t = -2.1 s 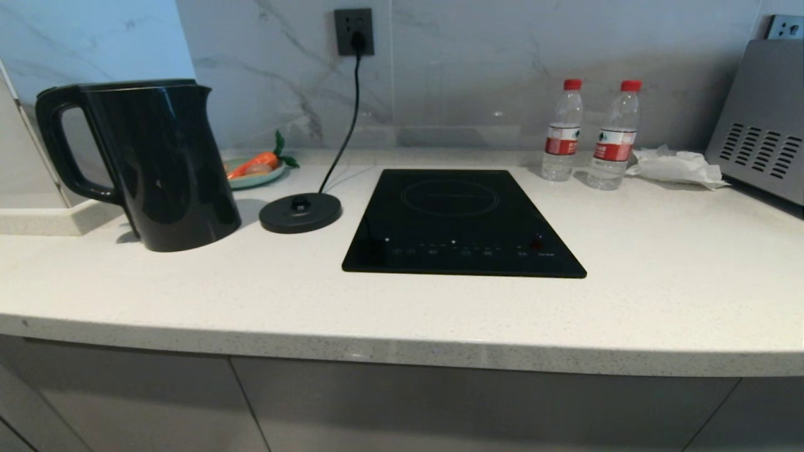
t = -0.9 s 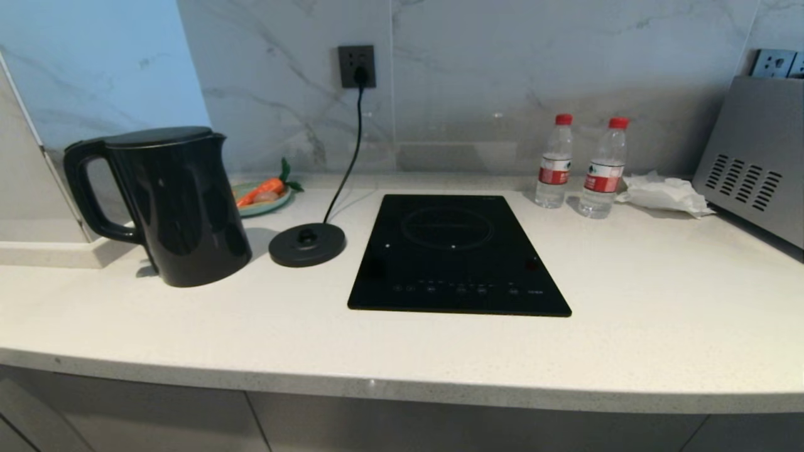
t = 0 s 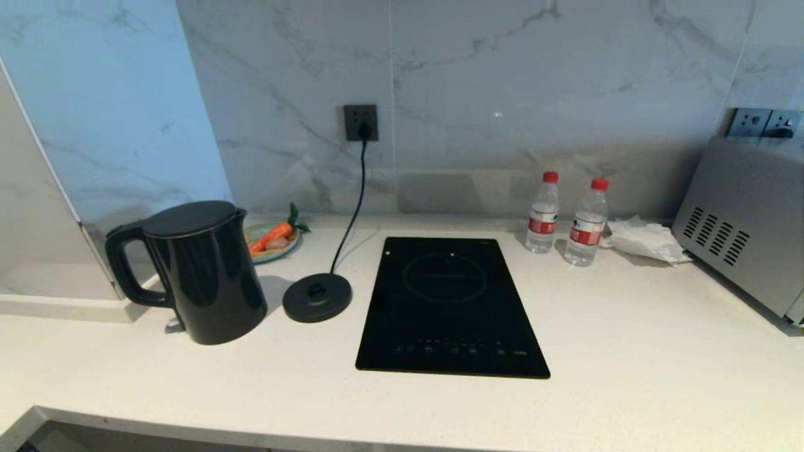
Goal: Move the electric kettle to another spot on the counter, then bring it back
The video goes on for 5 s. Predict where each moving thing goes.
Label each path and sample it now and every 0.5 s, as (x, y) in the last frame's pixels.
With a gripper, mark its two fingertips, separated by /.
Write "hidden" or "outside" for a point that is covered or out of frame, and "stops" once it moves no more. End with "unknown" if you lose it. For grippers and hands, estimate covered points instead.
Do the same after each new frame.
black electric kettle: (199, 270) (210, 296) (215, 308) stops
robot's left gripper: outside outside outside outside outside outside (24, 424)/(27, 423) (120, 361)/(123, 360) (139, 362)/(142, 361) (185, 336)/(187, 335) (183, 326)/(185, 326)

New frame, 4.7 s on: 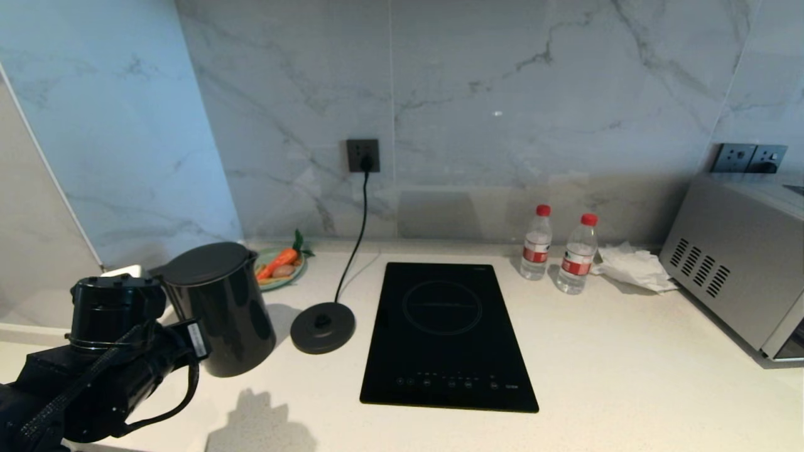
robot's left gripper: (184, 329)/(186, 329) (188, 324)/(190, 323) (183, 317)/(204, 312) (139, 334)/(193, 322) (133, 325)/(197, 310) (117, 329)/(185, 313) (119, 327)/(187, 311) (106, 330)/(176, 312) (105, 324)/(174, 306) (106, 320)/(174, 302) (109, 315)/(176, 298)

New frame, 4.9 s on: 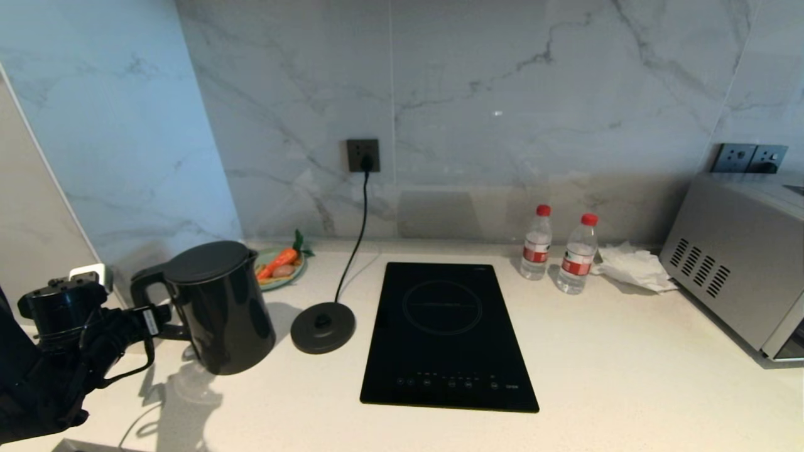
robot's left gripper: (109, 317)/(175, 299) (117, 312)/(182, 295) (114, 316)/(179, 299) (105, 312)/(171, 294) (114, 304)/(178, 288) (117, 301)/(180, 285) (124, 300)/(185, 284) stops

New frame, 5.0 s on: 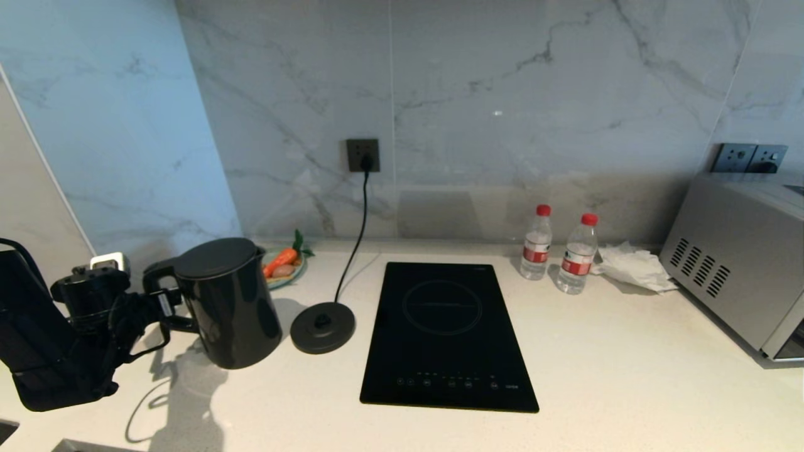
robot's left gripper: (124, 300)/(183, 284) (145, 294)/(165, 289) (149, 294)/(162, 291) (150, 288)/(162, 285) (153, 284)/(166, 281) (163, 287)/(175, 283) (164, 284)/(176, 280) (164, 285)/(176, 280) (163, 282)/(175, 277) (163, 285)/(175, 280) (166, 290)/(179, 286)

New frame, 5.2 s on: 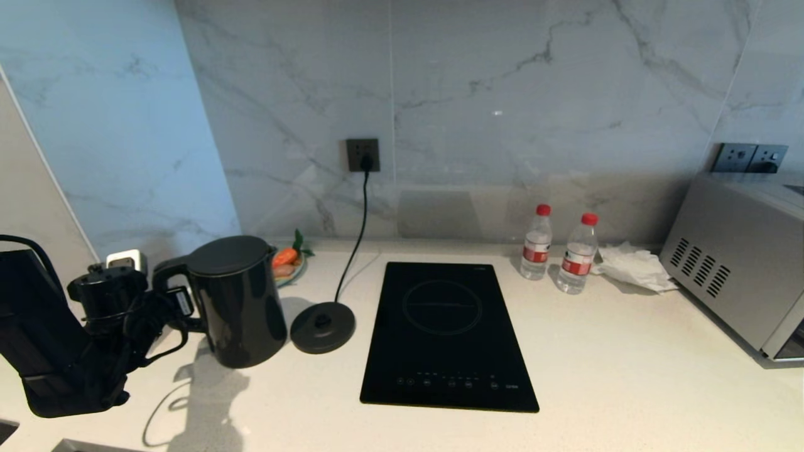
robot's left gripper: (167, 289)/(180, 286) (169, 294)/(181, 291) (156, 298)/(194, 288) (150, 296)/(200, 282) (138, 306)/(194, 289) (134, 301)/(192, 283) (127, 288)/(187, 271) (127, 283)/(187, 266) (134, 281)/(183, 267) (152, 279)/(165, 275) (153, 277)/(166, 273)

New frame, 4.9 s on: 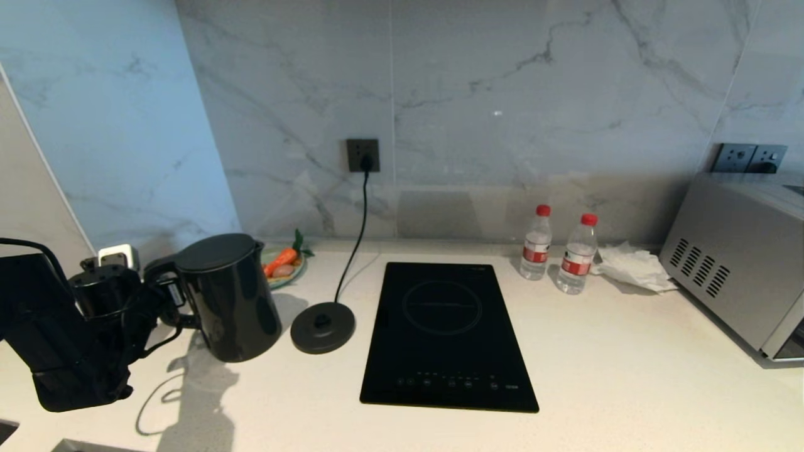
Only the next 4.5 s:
black electric kettle: (222, 296) (223, 292) (227, 289) (232, 285) (240, 284) (247, 281) (254, 278) (263, 277) (273, 275) (282, 273)
robot's left gripper: (153, 277)/(166, 273) (156, 266)/(169, 263) (156, 263)/(169, 259) (161, 259)/(173, 255) (172, 257)/(184, 253) (178, 255)/(190, 250) (185, 252)/(197, 247) (194, 249)/(206, 245) (204, 246)/(216, 242) (218, 244)/(230, 240)

